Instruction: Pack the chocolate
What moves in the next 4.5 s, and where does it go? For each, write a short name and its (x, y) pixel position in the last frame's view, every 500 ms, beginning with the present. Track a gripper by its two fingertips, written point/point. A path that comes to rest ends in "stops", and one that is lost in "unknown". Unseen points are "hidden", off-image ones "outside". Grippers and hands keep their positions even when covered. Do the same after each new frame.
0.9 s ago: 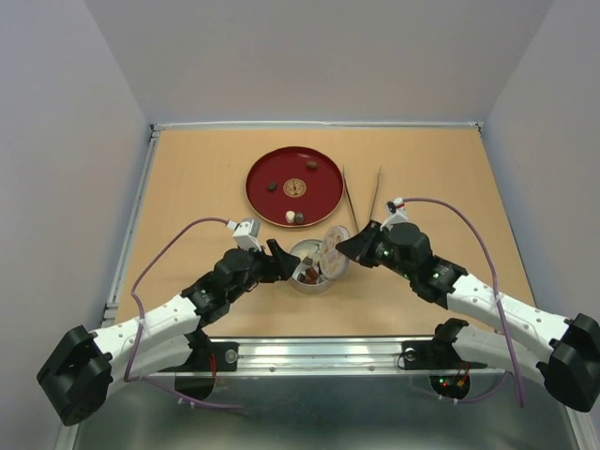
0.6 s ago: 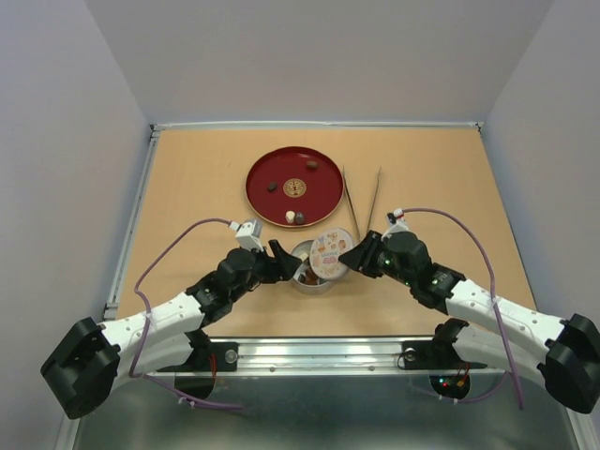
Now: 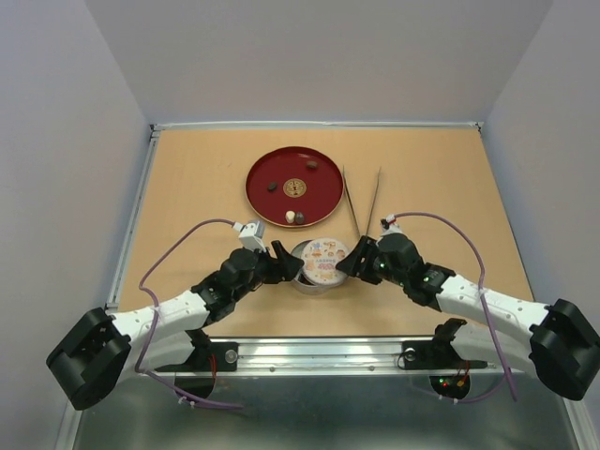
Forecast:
robot's left gripper: (284, 261)/(303, 260) (286, 260)/(305, 259) (288, 259)/(306, 259) (289, 259)/(307, 259) (289, 264)/(302, 263) (289, 265)/(301, 264) (289, 266)/(301, 265) (287, 266)/(302, 264) (248, 229)/(274, 224) (193, 169)/(225, 161)
robot's right gripper: (336, 265)/(348, 269) (334, 267)/(346, 271) (329, 266)/(342, 269) (328, 270)/(341, 272) (327, 267)/(339, 269) (327, 270)/(340, 271) (327, 271)/(339, 272) (326, 270)/(341, 271) (341, 239)/(368, 240) (396, 188)/(426, 194)

